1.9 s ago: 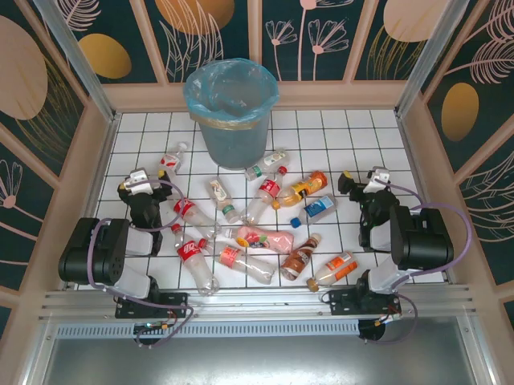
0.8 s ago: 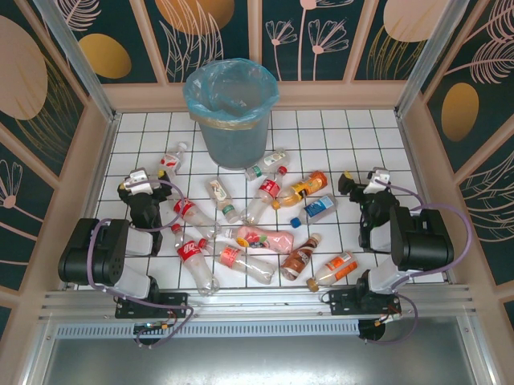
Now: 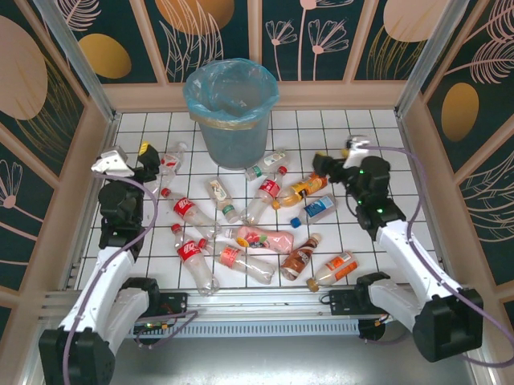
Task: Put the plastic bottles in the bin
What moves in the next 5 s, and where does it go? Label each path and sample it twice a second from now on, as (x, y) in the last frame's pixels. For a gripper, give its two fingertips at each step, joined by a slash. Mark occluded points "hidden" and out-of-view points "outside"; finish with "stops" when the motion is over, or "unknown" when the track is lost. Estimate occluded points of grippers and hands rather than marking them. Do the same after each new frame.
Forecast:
clear cola bottle with red label: (195, 261) (195, 261) (195, 261) (195, 261) (191, 263) (184, 268) (177, 264) (175, 202) (200, 99) (213, 68) (216, 81)
robot's left gripper: (124, 148)/(147, 141) (155, 153)/(179, 159) (161, 168)/(186, 171) (133, 167)/(164, 161) (96, 174)/(129, 158) (89, 178)/(121, 160) (84, 177)/(117, 159) (35, 142)/(75, 120) (120, 95)/(155, 93) (147, 88)/(177, 88) (159, 97)/(186, 98)
robot's right gripper: (317, 151)/(340, 149) (229, 222)/(240, 207) (224, 240)/(235, 226) (186, 251)/(200, 239) (173, 267)/(190, 254) (168, 274)/(186, 259) (171, 276)/(183, 264) (159, 218)/(172, 209) (196, 93)/(210, 85) (205, 82)/(218, 75) (209, 72)/(230, 62)

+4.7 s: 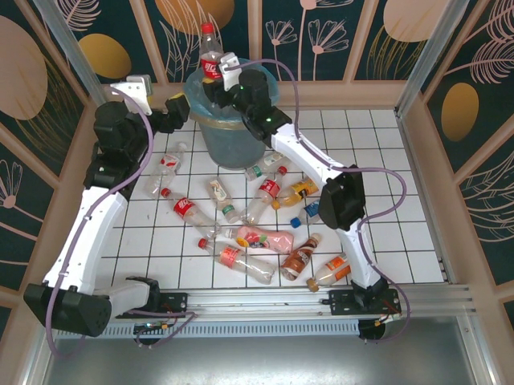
clear cola bottle with red label: (212, 71) (219, 87) (227, 104) (230, 111) stops
clear bottle with pale red label: (239, 261) (239, 261) (239, 261) (239, 261) (239, 261) (239, 261) (239, 261) (237, 264) (233, 262) (233, 216) (235, 162)
robot's left gripper: (155, 92)/(183, 93) (159, 99)/(187, 99) (157, 101)/(185, 102) (178, 104)/(204, 109) (254, 183)/(270, 199) (252, 197)/(268, 214) (194, 179)/(221, 181) (180, 177)/(207, 175) (174, 170)/(203, 167) (188, 121)/(220, 123) (170, 76)/(204, 78)
robot's right gripper: (207, 77)/(221, 69) (208, 71)/(230, 61) (205, 71)/(226, 60) (230, 72)/(252, 64) (319, 156)/(337, 161) (271, 215)/(286, 214) (235, 260)/(247, 246) (232, 275)/(244, 257) (232, 273)/(241, 259) (227, 243)/(236, 231) (241, 129)/(254, 120)

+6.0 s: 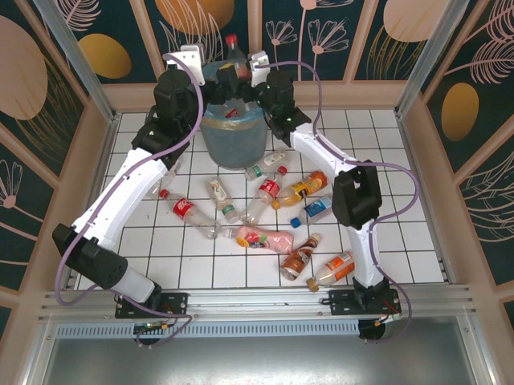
clear bottle with pale red label: (238, 76) (241, 106) stops
clear cola bottle with red label: (192, 216) (192, 216) (192, 216) (192, 216) (192, 216) (192, 216) (192, 216) (191, 218) (189, 216) (187, 209) (161, 154)
robot's left gripper: (201, 65)/(230, 63) (202, 71)/(230, 69) (200, 77)/(228, 75) (182, 143)/(206, 137) (160, 183)/(174, 168) (162, 194)/(173, 179) (165, 200)/(175, 187) (167, 201)/(176, 190) (164, 192)/(168, 187) (161, 185)/(165, 180) (124, 121)/(130, 116)
robot's right gripper: (231, 72)/(251, 63) (231, 70)/(252, 61) (219, 47)/(241, 36) (194, 102)/(213, 87) (218, 137)/(237, 122) (220, 146)/(235, 134) (192, 191)/(202, 177) (189, 203)/(200, 191) (190, 204)/(200, 192) (188, 202)/(198, 190) (189, 177)/(201, 163)

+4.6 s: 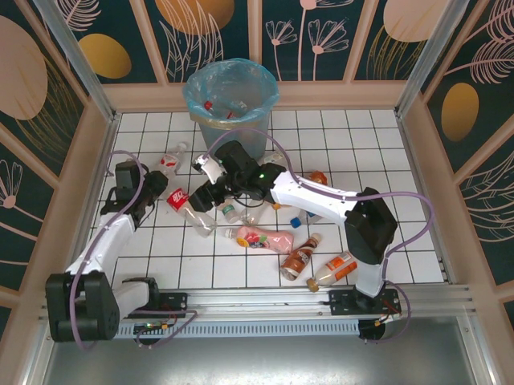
clear cola bottle with red label: (187, 209) (157, 145) (180, 102) (204, 70) (214, 96) (215, 104) (215, 110) (215, 115) stops
robot's left gripper: (159, 181)/(163, 176) (115, 107)/(122, 103) (130, 3)/(138, 1) (190, 25)/(197, 26) (208, 58)/(215, 60) (207, 61)/(221, 66) (205, 59)/(220, 64) (189, 36)/(206, 40) (149, 79)/(171, 78) (147, 104)/(167, 103) (167, 125)/(184, 126)
robot's right gripper: (188, 201)/(198, 190) (192, 167)/(205, 153) (233, 113)/(252, 102) (233, 115)/(253, 104) (230, 124)/(248, 113) (230, 127)/(249, 115) (230, 130)/(249, 119) (229, 136)/(248, 124) (224, 161)/(241, 148) (213, 171)/(229, 157) (204, 177)/(219, 165)

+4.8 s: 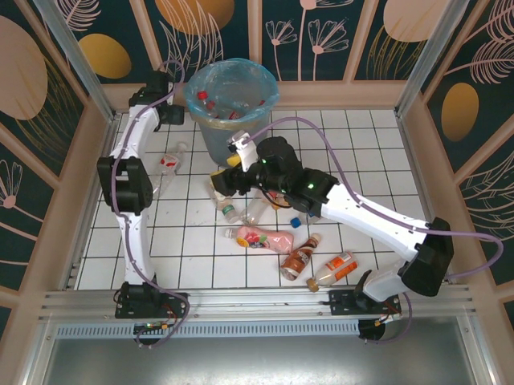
clear water bottle with white cap: (165, 172) (165, 172) (164, 172) (162, 172) (162, 172) (162, 172) (157, 165) (152, 159) (143, 152) (151, 110) (166, 56)
robot's left gripper: (162, 114)/(179, 115) (172, 130)/(187, 131) (174, 144)/(190, 145) (174, 145)/(185, 146) (171, 140)/(184, 142) (173, 146)/(184, 147) (173, 146)/(184, 147) (172, 146)/(179, 147) (139, 111)/(148, 111) (115, 76)/(125, 74) outside
robot's right gripper: (210, 174)/(226, 160) (194, 186)/(209, 177) (188, 187)/(202, 178) (182, 189)/(196, 180) (177, 194)/(191, 185) (176, 195)/(190, 185) (175, 197)/(189, 187) (173, 197)/(187, 187) (172, 189)/(187, 177) (178, 168)/(193, 157) (211, 124)/(228, 113)

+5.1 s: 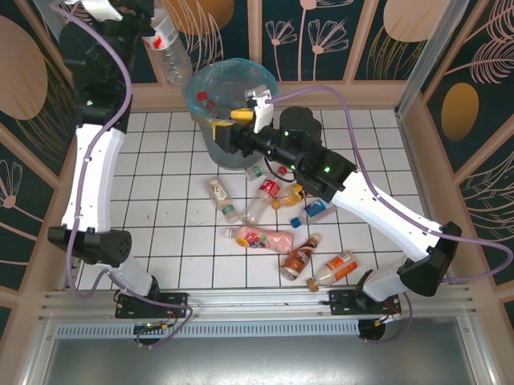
clear water bottle with white cap: (169, 46) (217, 74) (224, 104) (236, 115) stops
robot's left gripper: outside (209, 17)/(217, 17) (215, 56)/(226, 57) (212, 51)/(227, 52) (212, 52)/(227, 53) (235, 87)/(251, 95) (244, 155)/(258, 161) (252, 175)/(266, 181) (247, 173)/(262, 179) (245, 173)/(260, 179) (243, 174)/(259, 180)
robot's right gripper: (214, 122)/(231, 112) (231, 86)/(249, 82) (231, 106)/(249, 103) (235, 101)/(254, 98) (238, 106)/(256, 102) (281, 143)/(300, 142) (285, 180)/(300, 181) (294, 168)/(306, 171) (286, 167)/(296, 172) (278, 164)/(288, 170) (276, 166)/(286, 172)

